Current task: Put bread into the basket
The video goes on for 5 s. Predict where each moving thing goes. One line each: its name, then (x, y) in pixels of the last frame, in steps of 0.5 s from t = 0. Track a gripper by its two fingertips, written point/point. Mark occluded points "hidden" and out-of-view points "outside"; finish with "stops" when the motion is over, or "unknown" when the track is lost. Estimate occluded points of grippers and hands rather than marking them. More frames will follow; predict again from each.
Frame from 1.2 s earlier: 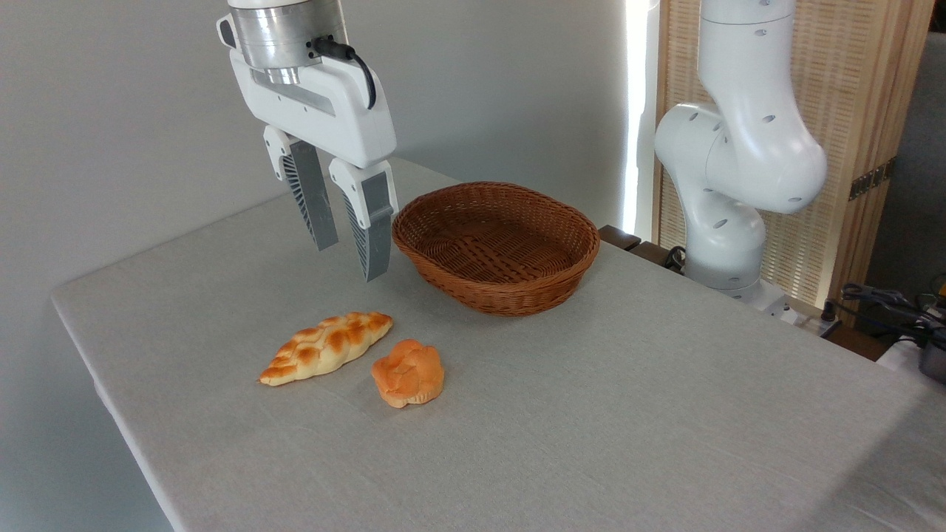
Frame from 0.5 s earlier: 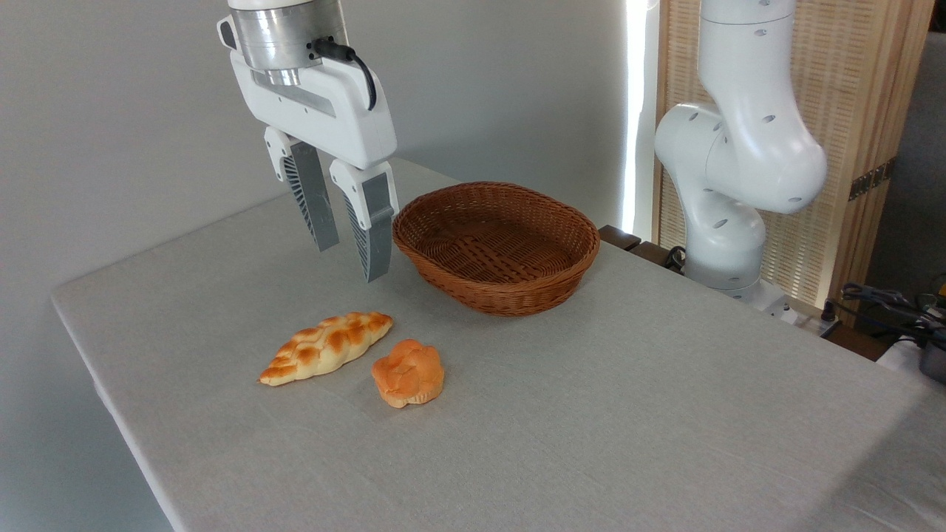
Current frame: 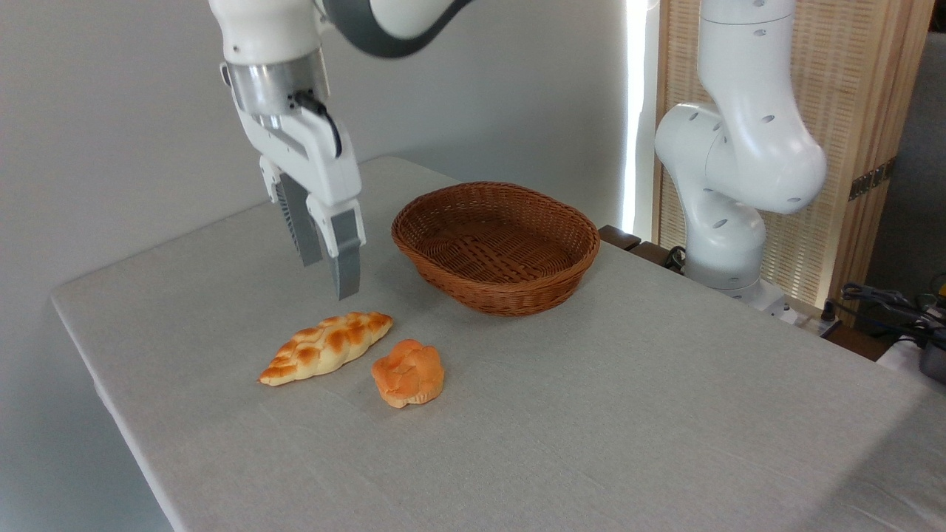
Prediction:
long braided bread: (325, 347) (325, 347) (322, 344) (322, 345) (324, 346) (325, 347) (322, 287) (414, 214) (472, 188) (479, 198) (479, 220)
white gripper with grey fingers: (312, 262)/(347, 296) (320, 317)/(349, 352) (324, 328)/(351, 360) (324, 333)/(345, 357) (327, 337)/(341, 353) (327, 338)/(336, 349) (324, 273)/(334, 282) (413, 203)/(423, 211) (469, 178)/(478, 185) (476, 188)/(485, 195) (466, 200)/(482, 212)

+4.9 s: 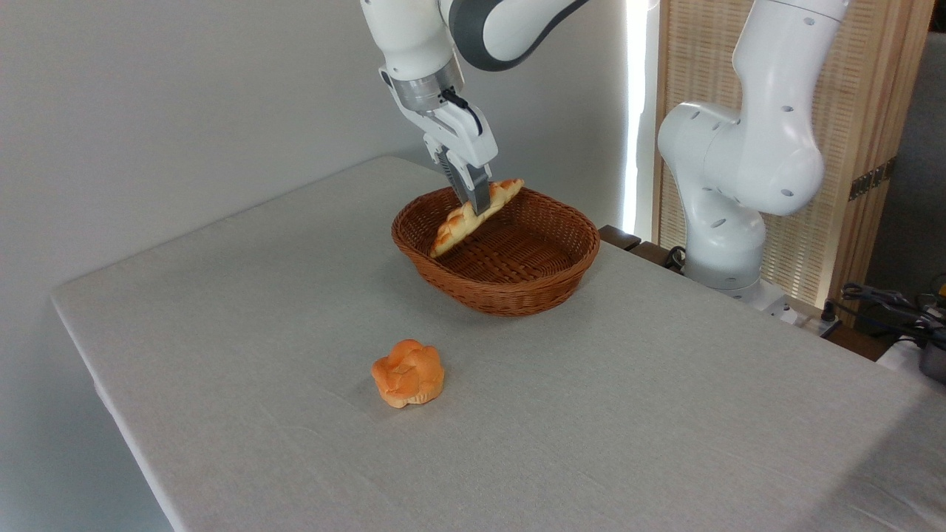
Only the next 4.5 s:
long braided bread: (476, 216) (489, 236) stops
white gripper with grey fingers: (471, 204)/(482, 211) (446, 186)/(482, 214) (361, 132)/(398, 161) (333, 196)/(375, 231) (322, 215)/(369, 251) (320, 219)/(369, 256) (318, 227)/(367, 264) (322, 237)/(370, 271) (326, 245)/(375, 277) (328, 250)/(375, 281)

